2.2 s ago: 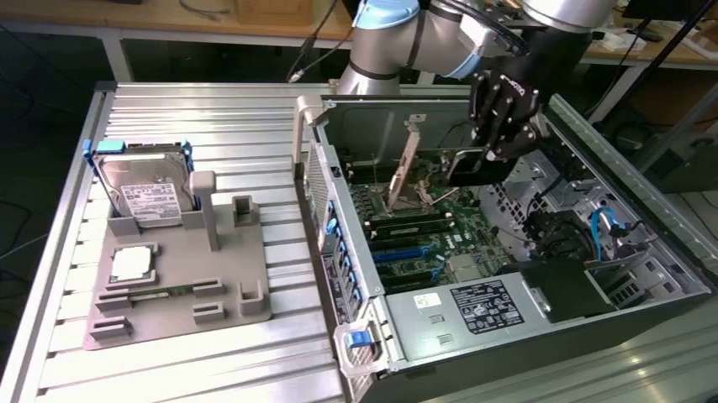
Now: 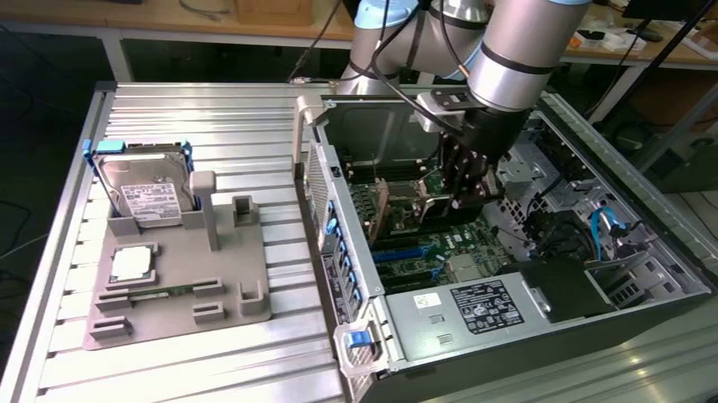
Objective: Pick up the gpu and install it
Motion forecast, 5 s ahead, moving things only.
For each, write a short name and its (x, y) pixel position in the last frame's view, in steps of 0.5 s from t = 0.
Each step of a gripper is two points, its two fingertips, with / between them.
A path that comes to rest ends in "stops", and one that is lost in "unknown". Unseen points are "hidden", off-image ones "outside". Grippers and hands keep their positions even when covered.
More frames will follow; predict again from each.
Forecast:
graphics card: (432, 210) (431, 211) (430, 212) (429, 213) (428, 214) (425, 215) (424, 216) (422, 218) (420, 219) (417, 220) (414, 222)
gripper: (445, 203)/(449, 211) (444, 203)/(449, 212) (445, 204)/(450, 213) (445, 206)/(449, 215) (442, 206)/(447, 215) (438, 207)/(443, 216) (438, 209)/(442, 218) (438, 212)/(443, 221) (435, 212)/(440, 222) (433, 213)/(437, 222) (430, 216)/(434, 225)

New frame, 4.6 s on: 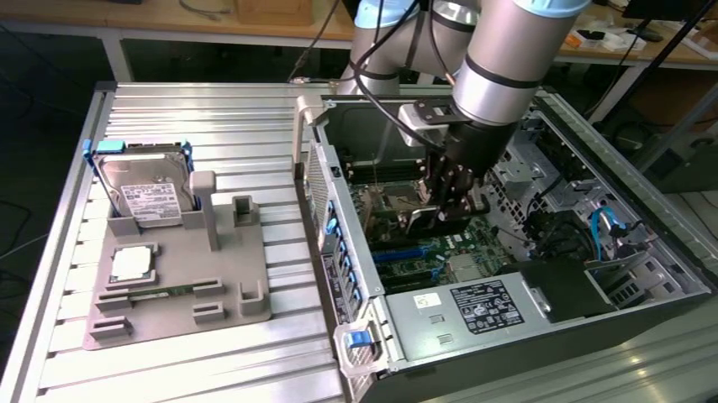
graphics card: (416, 221) (414, 223) (413, 224) (413, 224) (412, 226) (412, 228) (412, 231) (409, 231) stops
gripper: (432, 213)/(437, 223) (430, 216)/(434, 225) (430, 216)/(434, 225) (429, 216)/(434, 226) (429, 218)/(433, 228) (429, 222)/(434, 232) (428, 223)/(432, 232) (425, 224)/(429, 233) stops

